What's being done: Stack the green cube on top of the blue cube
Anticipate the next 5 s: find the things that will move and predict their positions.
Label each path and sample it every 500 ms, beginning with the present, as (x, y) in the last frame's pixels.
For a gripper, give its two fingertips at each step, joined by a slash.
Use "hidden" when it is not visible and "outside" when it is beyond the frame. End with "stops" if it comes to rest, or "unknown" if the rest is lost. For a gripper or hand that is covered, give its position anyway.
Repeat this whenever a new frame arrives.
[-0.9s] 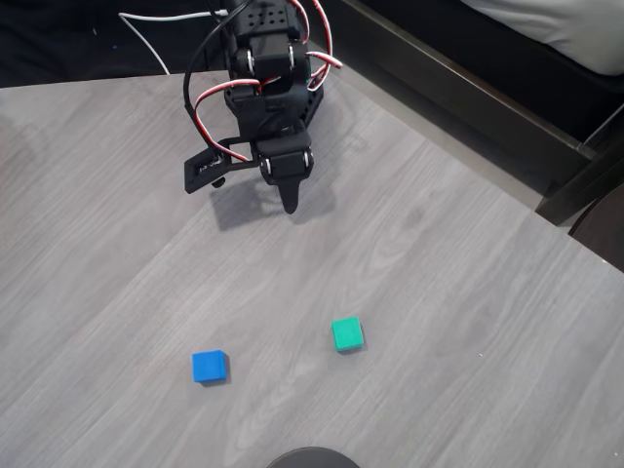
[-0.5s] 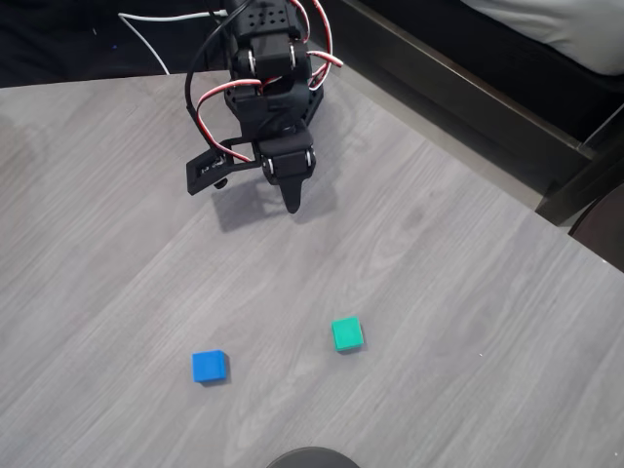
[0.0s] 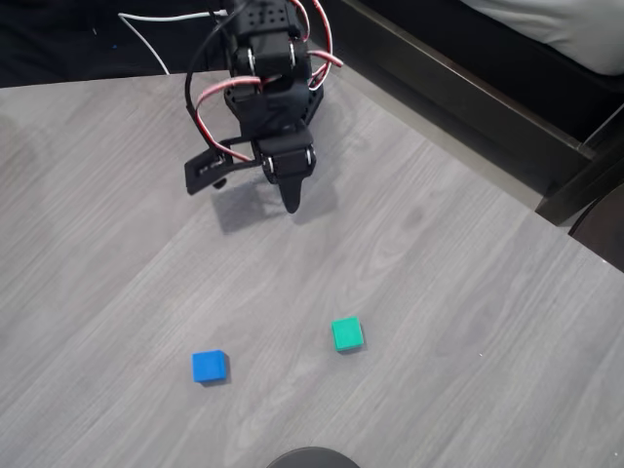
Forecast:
green cube: (347, 334) (347, 334) (347, 334) (347, 334) (346, 334) (334, 326) (296, 331) (209, 359) (205, 359) (202, 359) (199, 360)
gripper: (289, 209)/(289, 209) (334, 245)/(346, 284) (347, 287)/(360, 350) (344, 301)/(355, 360) (345, 309)/(351, 343) (333, 309)/(335, 324) (302, 316)/(303, 332) (217, 341)/(215, 358) (208, 342)/(206, 359) (208, 343)/(205, 360) (213, 344)/(208, 387)

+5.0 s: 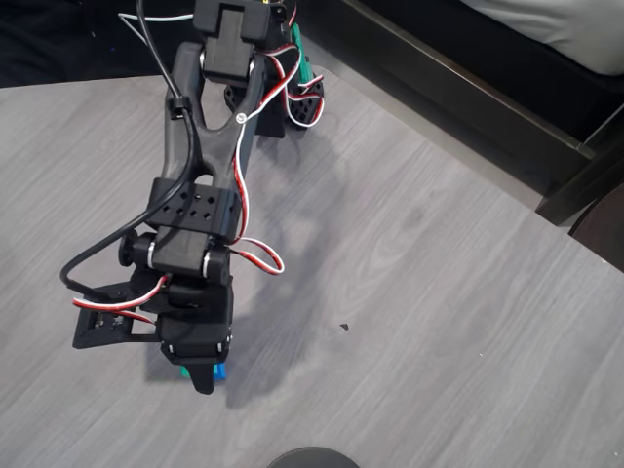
gripper: (213, 344)/(208, 387) (224, 337)/(220, 382) (284, 229)/(292, 261) (285, 210)/(285, 210) stops

